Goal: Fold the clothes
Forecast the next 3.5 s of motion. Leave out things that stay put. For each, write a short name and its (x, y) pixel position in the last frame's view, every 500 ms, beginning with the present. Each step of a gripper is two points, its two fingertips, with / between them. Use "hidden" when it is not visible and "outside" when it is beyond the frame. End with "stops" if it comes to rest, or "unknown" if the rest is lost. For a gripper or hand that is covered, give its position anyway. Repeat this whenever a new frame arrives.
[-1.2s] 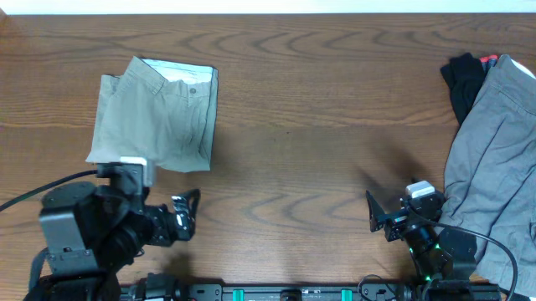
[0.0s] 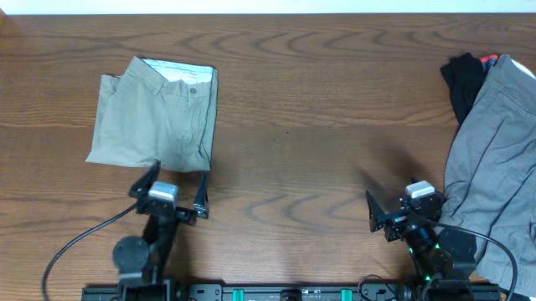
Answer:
robot's left gripper: (163, 164)/(207, 175) (165, 166)/(207, 176) (171, 172)/(211, 180) (170, 167)/(211, 178) (165, 165)/(208, 176) (138, 171)/(184, 169) stops

